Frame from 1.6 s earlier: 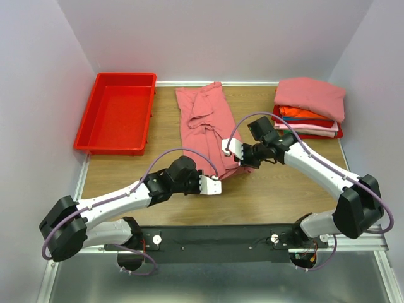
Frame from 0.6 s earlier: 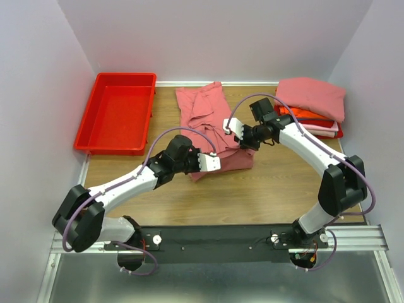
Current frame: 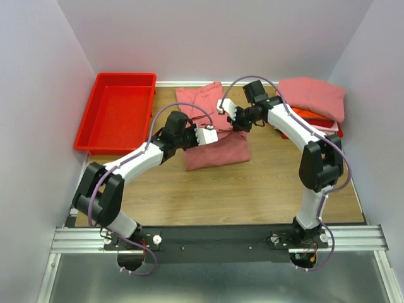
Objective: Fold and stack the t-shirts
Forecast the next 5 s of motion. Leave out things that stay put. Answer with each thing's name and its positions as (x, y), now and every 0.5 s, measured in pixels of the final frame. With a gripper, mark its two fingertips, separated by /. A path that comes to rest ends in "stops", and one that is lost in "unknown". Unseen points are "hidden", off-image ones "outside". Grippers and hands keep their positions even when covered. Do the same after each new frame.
robot's left gripper: (197, 136)/(197, 136) (196, 129)/(196, 129) (193, 123)/(193, 123) (193, 121)/(193, 121) (192, 120)/(192, 120) (170, 91)/(181, 102) (159, 109)/(174, 121) (176, 144)/(183, 160) (190, 149)/(193, 165) (195, 148)/(197, 163) (197, 145)/(199, 157)
robot's right gripper: (233, 130)/(233, 130) (229, 120)/(229, 120) (228, 115)/(228, 115) (228, 115)/(228, 115) (227, 114)/(228, 112) (231, 111)/(240, 101) (238, 147)/(244, 130) (245, 168)/(245, 149) (243, 160)/(242, 142) (240, 154)/(238, 137) (240, 153)/(239, 140)

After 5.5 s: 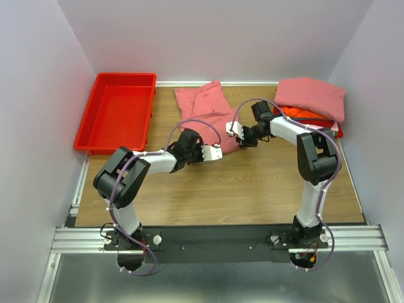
pink t-shirt: (209, 121) (217, 139) (223, 151) (226, 150) (223, 138) (222, 124) (223, 125) (219, 146) (220, 152) (217, 147) (214, 143)
robot's left gripper: (199, 152)/(199, 152) (205, 166)/(205, 166) (216, 195)/(216, 195) (207, 172)/(207, 172) (202, 133)/(202, 133) (203, 114)/(203, 114) (203, 134)/(203, 134) (208, 170)/(208, 170) (201, 154)/(201, 154) (191, 134)/(191, 134) (191, 119)/(194, 125)
robot's right gripper: (239, 147)/(239, 146) (247, 163)/(247, 163) (261, 186)/(261, 186) (255, 160)/(255, 160) (244, 127)/(244, 127) (244, 115)/(244, 115) (247, 134)/(247, 134) (252, 165)/(252, 165) (244, 134)/(244, 134) (234, 122)/(234, 122) (234, 121)/(235, 119)

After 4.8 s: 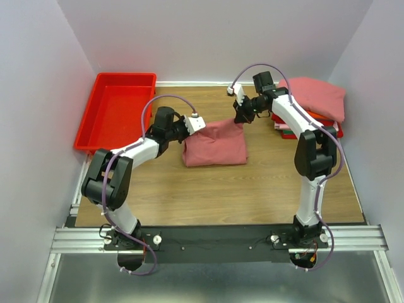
pink t-shirt: (215, 144) (213, 141) (212, 140) (212, 140) (208, 142) (204, 147) (212, 147) (228, 142) (240, 132) (259, 110) (265, 95)
robot's left gripper: (192, 128)/(192, 128) (175, 99)/(190, 109) (134, 92)/(158, 95) (140, 128)/(162, 134) stops
robot's right gripper: (234, 122)/(234, 122) (230, 114)/(243, 104) (230, 126)/(244, 122) (229, 132)/(243, 132) (220, 136)/(231, 137) (222, 141)/(222, 141) (230, 138)/(230, 138) (244, 129)/(244, 129) (253, 116)/(253, 116) (266, 93)/(266, 93) (272, 78)/(272, 78)

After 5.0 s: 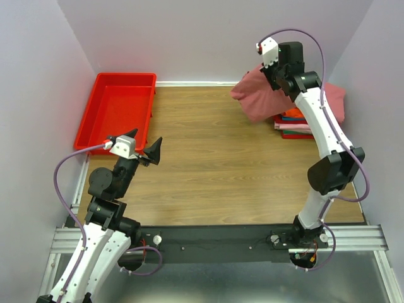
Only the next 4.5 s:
pink t-shirt: (265, 95) (275, 88) (285, 81) (299, 76) (302, 82) (310, 85) (311, 87) stops
robot's left gripper: (138, 128)/(161, 136) (138, 129)/(161, 136) (139, 129)/(161, 136) (140, 129)/(162, 137) (140, 128)/(163, 137) (141, 128)/(163, 137) (141, 128)/(163, 137) (140, 129)/(162, 137) (117, 111)/(143, 112) (117, 119)/(143, 121)
robot's right gripper: (272, 78)/(272, 78) (285, 66)/(285, 66) (301, 62)/(301, 62) (317, 53)/(317, 53) (323, 60)/(323, 60) (334, 67)/(334, 67) (329, 71)/(344, 67) (307, 73)/(331, 65) (301, 107)/(325, 109) (310, 113)/(333, 120)

